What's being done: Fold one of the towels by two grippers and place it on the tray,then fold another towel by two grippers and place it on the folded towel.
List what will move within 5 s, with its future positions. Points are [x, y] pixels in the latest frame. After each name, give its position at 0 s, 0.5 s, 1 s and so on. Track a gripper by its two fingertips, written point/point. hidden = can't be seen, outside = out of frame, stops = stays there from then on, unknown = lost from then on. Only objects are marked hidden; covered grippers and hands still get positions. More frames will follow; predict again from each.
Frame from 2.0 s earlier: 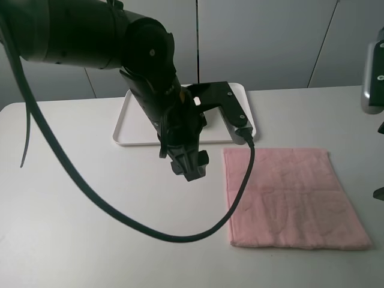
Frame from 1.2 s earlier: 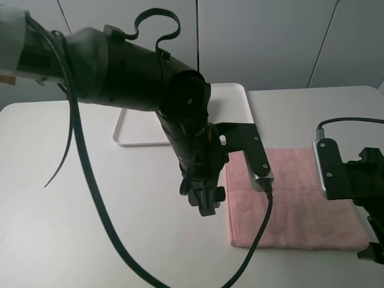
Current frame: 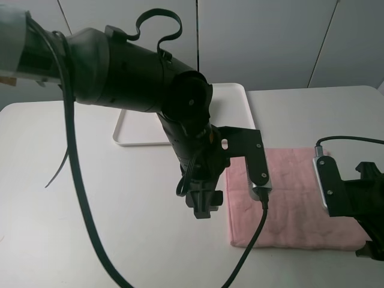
left gripper: [218, 203]/[215, 159] [218, 202]/[215, 158] [218, 201]/[215, 158] [217, 200]/[215, 157] [217, 200]/[215, 157] [216, 201]/[214, 158] [216, 201]/[214, 158] [216, 201]/[214, 158] [226, 221]/[223, 175] [238, 246]/[234, 196] [250, 271]/[245, 217]
right gripper: [356, 253]/[354, 203] [361, 248]/[358, 198] [365, 250]/[362, 199] [369, 272]/[362, 217] [371, 284]/[364, 227] [375, 281]/[367, 224] [372, 279]/[365, 223] [372, 284]/[364, 227] stops

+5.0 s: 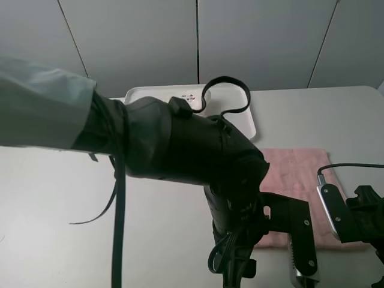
pink towel: [292, 199] [292, 199] [292, 199] [292, 199] [292, 200] [292, 200] [292, 199] [292, 200] [292, 200] [293, 197] [293, 183]
left gripper: [250, 271]/[245, 217] [252, 271]/[245, 217] [255, 269]/[247, 216] [253, 268]/[245, 215] [250, 264]/[244, 222] [246, 252]/[243, 234] [243, 243]/[242, 237] [243, 243]/[243, 237] [244, 243]/[243, 237] [250, 224]/[249, 218] [241, 185]/[240, 180]
right gripper: [371, 285]/[364, 228] [371, 285]/[364, 228] [371, 285]/[364, 228] [371, 285]/[364, 228] [371, 285]/[364, 228] [371, 285]/[364, 228] [368, 278]/[361, 229] [359, 260]/[355, 231] [350, 242]/[349, 234] [347, 230]/[346, 223] [348, 208]/[349, 201]

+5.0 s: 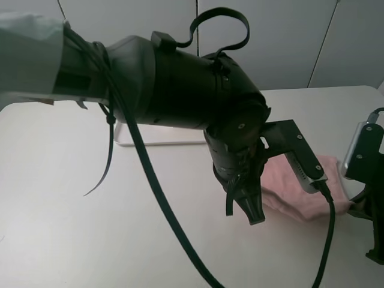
pink towel: [293, 184] [289, 171] [289, 164] [289, 163] [289, 167] stops
left gripper: [241, 187]/[240, 182] [241, 166]/[240, 161] [236, 148]/[234, 143] [235, 149]/[232, 144] [239, 162]/[216, 131] [225, 160]/[191, 146] [235, 164]/[202, 152] [233, 170]/[199, 164] stops
right gripper: [348, 211]/[349, 203] [343, 174]/[345, 168] [344, 161]/[344, 157] [335, 153]/[335, 148] [331, 156]/[321, 139] [328, 144]/[378, 144] [332, 164]/[383, 163] [328, 161]/[378, 162] [325, 164]/[375, 165] [323, 168]/[372, 169] [321, 170]/[366, 171]

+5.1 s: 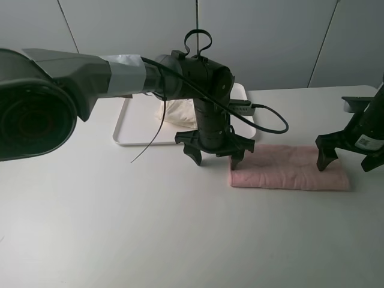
left gripper: [233, 169]/[199, 166] [232, 171]/[198, 166] [234, 172]/[200, 166] [232, 171]/[198, 165] [230, 171]/[197, 163] [233, 169]/[200, 161] [237, 168]/[203, 160] [239, 166]/[205, 159] [234, 167]/[201, 158] [232, 169]/[199, 160] [230, 170]/[197, 161]
right gripper: [320, 170]/[365, 171] [319, 174]/[362, 176] [325, 175]/[346, 170] [327, 175]/[342, 170] [329, 175]/[337, 171] [330, 175]/[336, 171] [330, 175]/[336, 171] [328, 175]/[334, 171] [325, 175]/[331, 171] [317, 175]/[323, 171] [316, 175]/[322, 171]

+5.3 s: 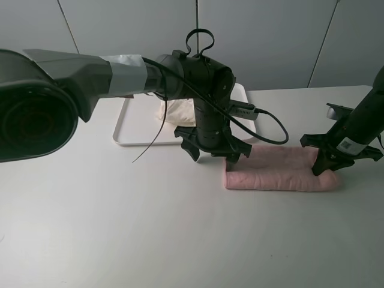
pink towel: [281, 168] [280, 165] [272, 163] [259, 161] [251, 162] [250, 163] [248, 163] stops
left gripper: [228, 171]/[196, 161] [228, 171]/[196, 161] [227, 171]/[196, 160] [226, 172]/[195, 160] [226, 172]/[195, 161] [226, 172]/[194, 161] [220, 133]/[187, 125] [213, 118]/[179, 110] [205, 102]/[172, 95] [200, 95]/[166, 87] [197, 97]/[164, 88]
right gripper: [315, 175]/[321, 172] [312, 163]/[318, 159] [296, 149]/[301, 147] [269, 144]/[275, 143] [251, 148]/[256, 148] [247, 150]/[252, 151] [248, 148]/[251, 151] [247, 143]/[257, 151] [246, 138]/[263, 151] [247, 140]/[265, 154] [251, 151]/[262, 161]

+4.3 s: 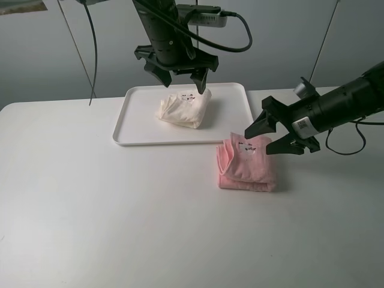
pink towel: [246, 163] [246, 164] [245, 164] [234, 154] [209, 129] [185, 105] [174, 93] [170, 90] [166, 86] [171, 96] [175, 101]
left gripper: [201, 94]/[167, 87] [198, 96]/[165, 88] [196, 98]/[163, 88] [189, 92]/[157, 83] [177, 76]/[147, 71] [166, 60]/[136, 58] [161, 54]/[132, 53] stops
right gripper: [245, 136]/[266, 151] [249, 147]/[263, 158] [253, 158]/[260, 165] [244, 151]/[247, 156] [219, 122]/[221, 127] [193, 93]/[195, 97] [182, 80]/[184, 85] [178, 78]/[180, 82] [174, 75]/[176, 79] [179, 88]/[181, 92] [182, 90]/[196, 98]

